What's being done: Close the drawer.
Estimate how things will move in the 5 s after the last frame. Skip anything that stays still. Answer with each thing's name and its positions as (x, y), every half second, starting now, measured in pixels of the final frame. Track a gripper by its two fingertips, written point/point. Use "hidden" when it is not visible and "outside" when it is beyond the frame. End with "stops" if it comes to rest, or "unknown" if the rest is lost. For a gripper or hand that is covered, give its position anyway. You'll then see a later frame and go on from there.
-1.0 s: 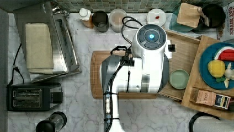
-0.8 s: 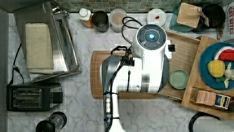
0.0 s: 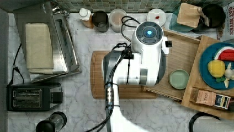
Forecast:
wooden drawer with black handle: (171, 65) (171, 65) (171, 65) (171, 65) (171, 65) (171, 65) (174, 65) (182, 68) (192, 71) (203, 74) (207, 75)
small green bowl: (179, 79) (179, 79) (179, 79) (179, 79) (179, 79) (179, 79) (182, 80) (189, 82) hidden hidden hidden
gripper: (141, 59)/(138, 57) (135, 56)/(133, 55) (129, 50)/(126, 49) (128, 56)/(125, 55) (131, 56)/(129, 55) (136, 53)/(133, 52) (145, 51)/(142, 50) (153, 54)/(150, 54) (166, 59)/(163, 58) (175, 62)/(172, 61) (181, 63)/(178, 62)

